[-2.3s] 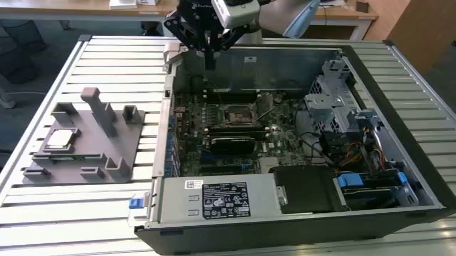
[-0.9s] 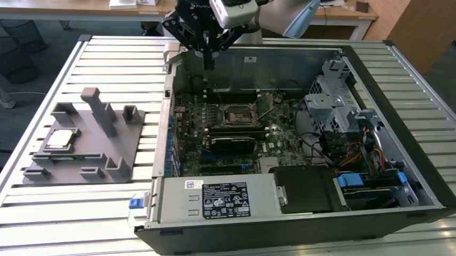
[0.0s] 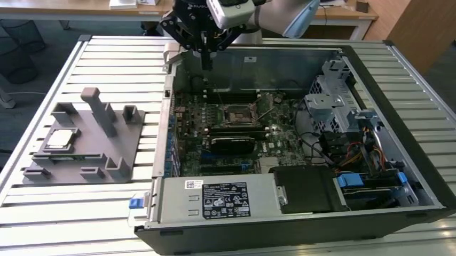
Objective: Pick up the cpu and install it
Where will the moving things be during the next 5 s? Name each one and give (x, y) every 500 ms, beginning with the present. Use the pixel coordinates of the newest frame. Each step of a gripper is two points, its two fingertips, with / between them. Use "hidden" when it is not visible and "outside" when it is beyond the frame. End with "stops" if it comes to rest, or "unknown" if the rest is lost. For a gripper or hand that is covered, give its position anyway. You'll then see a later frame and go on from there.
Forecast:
gripper: (208, 79)/(207, 79) (206, 80)/(206, 80) (206, 80)/(205, 80) (205, 80)/(204, 80) (204, 80)/(204, 80) (203, 80)/(203, 80) (202, 80)/(202, 80) (201, 80)/(201, 80) (200, 80)/(199, 80) stops

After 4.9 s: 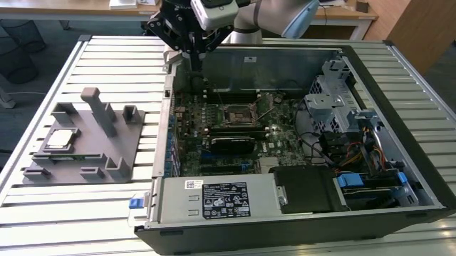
gripper: (197, 81)/(197, 81) (196, 81)/(196, 81) (195, 81)/(194, 81) (193, 81)/(193, 81) (192, 81)/(192, 81) (190, 82)/(190, 82) (189, 82)/(189, 82) (188, 82)/(187, 82) (186, 82)/(186, 82) stops

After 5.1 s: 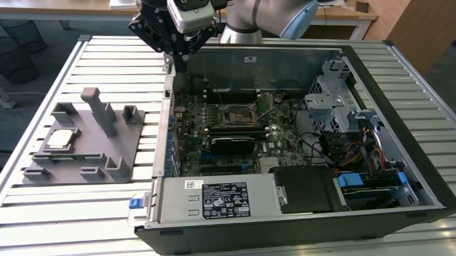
gripper: (183, 83)/(183, 83) (182, 83)/(181, 83) (180, 83)/(180, 83) (178, 83)/(178, 83) (175, 84)/(175, 84) (173, 84)/(173, 84) (171, 84)/(171, 84) (170, 85)/(169, 85) (168, 85)/(167, 85) (165, 85)/(165, 85) (163, 86)/(163, 86)

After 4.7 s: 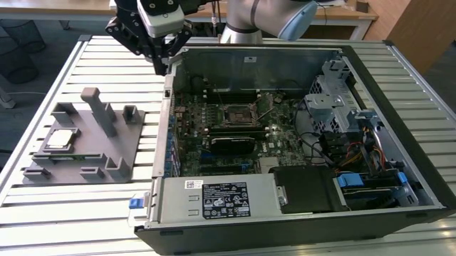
gripper: (165, 86)/(164, 86) (163, 86)/(162, 86) (161, 86)/(160, 86) (159, 87)/(158, 87) (157, 87)/(157, 87) (155, 87)/(155, 87) (153, 88)/(153, 88) (151, 88)/(151, 88) (149, 88)/(149, 88) (147, 89)/(147, 89) (145, 89)/(145, 89)

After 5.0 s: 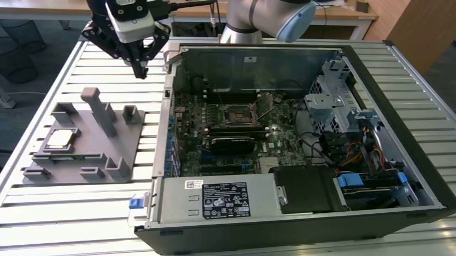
gripper: (145, 89)/(145, 89) (143, 89)/(142, 89) (140, 90)/(140, 90) (138, 90)/(137, 90) (135, 90)/(135, 90) (133, 91)/(133, 91) (131, 91)/(131, 91) (130, 91)/(129, 91) (128, 92)/(127, 92) (126, 92)/(126, 92) (124, 93)/(124, 93)

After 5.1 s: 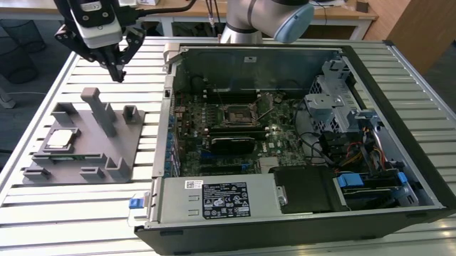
gripper: (124, 93)/(123, 93) (122, 93)/(122, 93) (120, 93)/(120, 93) (118, 94)/(118, 94) (116, 94)/(115, 94) (112, 95)/(112, 95) (109, 95)/(108, 95) (106, 95)/(105, 95) (102, 96)/(102, 96) (97, 97)/(97, 97) (94, 97)/(94, 97)

